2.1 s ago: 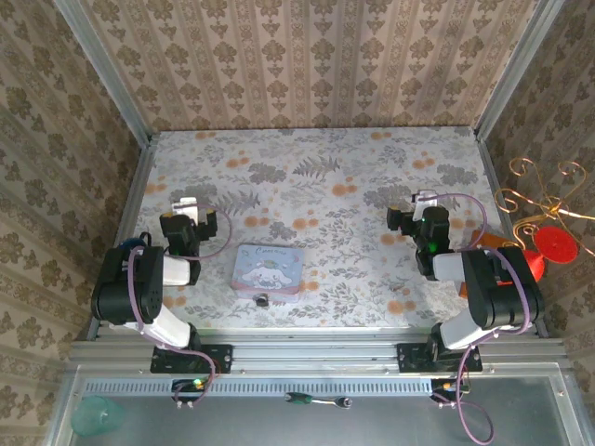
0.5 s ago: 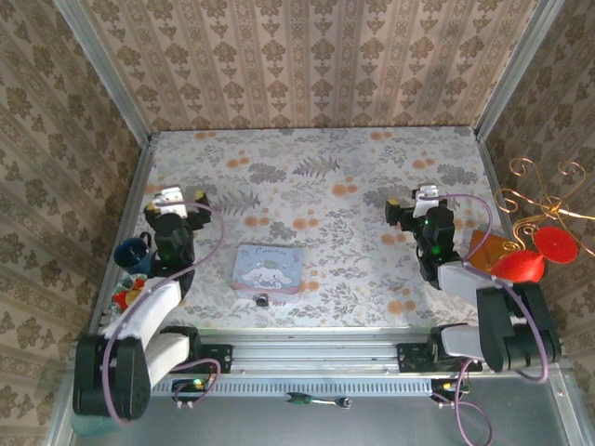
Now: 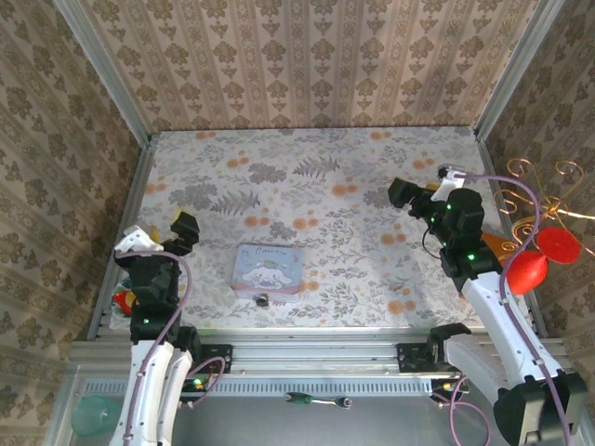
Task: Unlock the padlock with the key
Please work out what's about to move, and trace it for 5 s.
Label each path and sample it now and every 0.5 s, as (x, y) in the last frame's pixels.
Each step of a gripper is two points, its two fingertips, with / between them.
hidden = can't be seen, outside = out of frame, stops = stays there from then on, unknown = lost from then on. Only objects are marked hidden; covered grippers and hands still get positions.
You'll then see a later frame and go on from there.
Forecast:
robot's left gripper: (155, 226)/(181, 210) (232, 224)/(263, 229) (256, 229)/(286, 244) (250, 226)/(281, 242) stops
robot's right gripper: (396, 179)/(426, 185) (343, 226)/(376, 223) (358, 262)/(387, 266) (382, 288)/(398, 295) (392, 289)/(399, 292) (393, 288)/(395, 288) (392, 280)/(400, 283) (392, 281)/(402, 284) (389, 277)/(398, 280) (391, 280)/(403, 284) (392, 281)/(403, 285)

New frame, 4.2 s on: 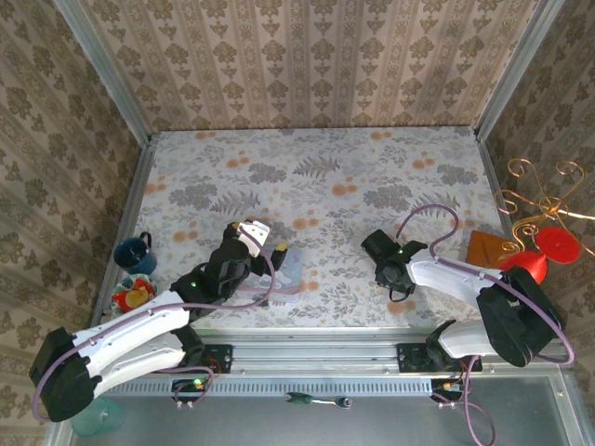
robot's left gripper: (248, 226)/(280, 243) (248, 226)/(280, 243) (248, 226)/(280, 243) (247, 225)/(280, 242) (246, 225)/(279, 242) (246, 225)/(279, 242) (247, 225)/(280, 242) (249, 226)/(281, 243) (263, 231)/(289, 244) (281, 239)/(295, 249) (290, 241)/(300, 248)
robot's right gripper: (389, 279)/(399, 282) (392, 280)/(404, 284) (389, 280)/(400, 284) (388, 279)/(394, 282) (383, 272)/(387, 274) (382, 271)/(384, 272) (382, 271)/(383, 272) (336, 250)/(337, 250) (308, 252)/(308, 252) (299, 258)/(300, 258) (296, 262)/(297, 262)

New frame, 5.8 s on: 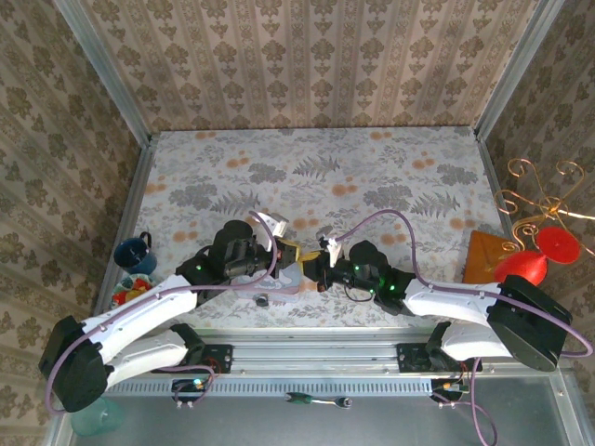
small silver key: (297, 257) (278, 232) (275, 224) (278, 222) (282, 220) (284, 219) (284, 219) (288, 221) (300, 225) (312, 229) (318, 231)
robot's left gripper: (299, 248)/(299, 248) (276, 224)/(276, 224) (270, 214)/(271, 214) (278, 213)/(278, 213) (279, 209)/(279, 209) (281, 208)/(281, 208) (281, 207)/(281, 206) (265, 210)/(276, 205) (221, 247)/(254, 245) (229, 282)/(263, 293) (231, 286)/(264, 297)
robot's right gripper: (299, 261)/(299, 261) (299, 254)/(311, 244) (300, 233)/(309, 232) (290, 225)/(293, 228) (287, 218)/(287, 221) (285, 218)/(286, 220) (286, 219)/(286, 219) (291, 226)/(291, 226) (311, 234)/(312, 234) (322, 234)/(323, 234) (325, 234)/(326, 234)

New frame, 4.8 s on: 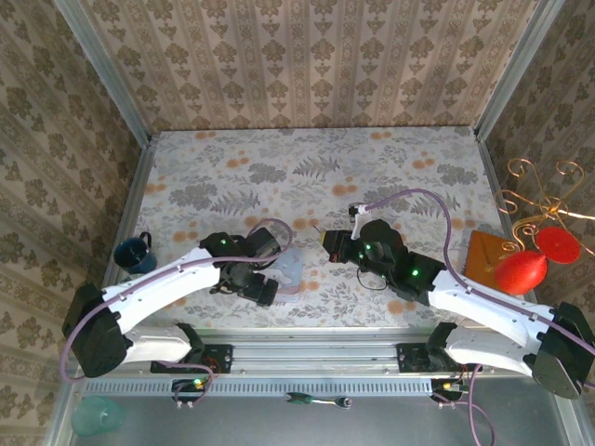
blue and pink cartoon tin box: (268, 272) (272, 262) (276, 251) (282, 228) (285, 219) stops
small metal padlock: hidden hidden (271, 283) (278, 263) hidden hidden hidden hidden hidden hidden hidden
small silver key: (318, 230) (319, 231) (320, 231) (322, 234) (323, 236) (322, 237) (322, 237) (322, 237) (321, 238) (319, 240) (310, 250)
robot's left gripper: (231, 284)/(265, 296) (230, 287)/(263, 297) (239, 274)/(272, 279) (251, 253)/(283, 253) (260, 240)/(290, 238) (264, 249)/(290, 251) (274, 247)/(296, 250) (283, 244)/(302, 247) (283, 247)/(293, 248) (285, 247)/(288, 247) (283, 246)/(286, 245)
robot's right gripper: (324, 234)/(324, 235) (325, 234)/(326, 234) (326, 235)/(327, 235) (327, 237)/(327, 237) (328, 239)/(328, 239) (326, 240)/(327, 240) (326, 241)/(327, 241) (326, 241)/(327, 241) (326, 241)/(326, 241) (324, 244)/(325, 244) (315, 254)/(316, 255)

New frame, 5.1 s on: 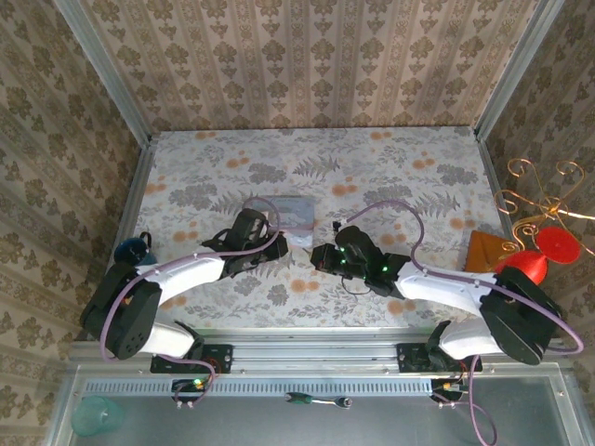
small silver key: (308, 253) (300, 254) (292, 254) stops
robot's right gripper: (312, 255)/(313, 256) (301, 264)/(302, 264) (298, 261)/(298, 262) (292, 261)/(292, 261) (291, 260)/(292, 260) (294, 262)/(294, 262) (295, 260)/(295, 260) stops

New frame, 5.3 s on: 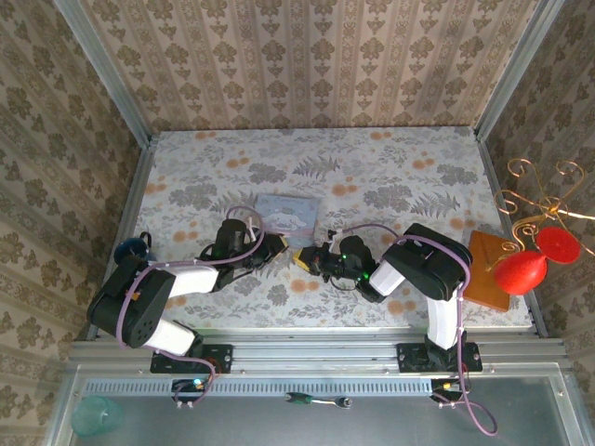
blue and pink cartoon tin box: (286, 221) (286, 219) (289, 218) (291, 218) (292, 217) (293, 216) (295, 216) (296, 217) stops
small metal padlock: (284, 242) (284, 237) (287, 233) (290, 232) (291, 231) (292, 230) (294, 230) (295, 231) stops
small silver key: (291, 251) (292, 247) (295, 244) (297, 244) (298, 243) (299, 242) (300, 242) (301, 243) stops
robot's left gripper: (285, 246)/(287, 244) (287, 241)/(289, 240) (290, 239)/(292, 237) (292, 238)/(294, 236) (294, 236)/(296, 235) (296, 235)/(297, 233) (298, 235)/(300, 234) (300, 237)/(301, 236) (300, 240)/(301, 238) stops
robot's right gripper: (296, 256)/(296, 256) (298, 251)/(298, 251) (302, 248)/(302, 248) (303, 247)/(303, 247) stops

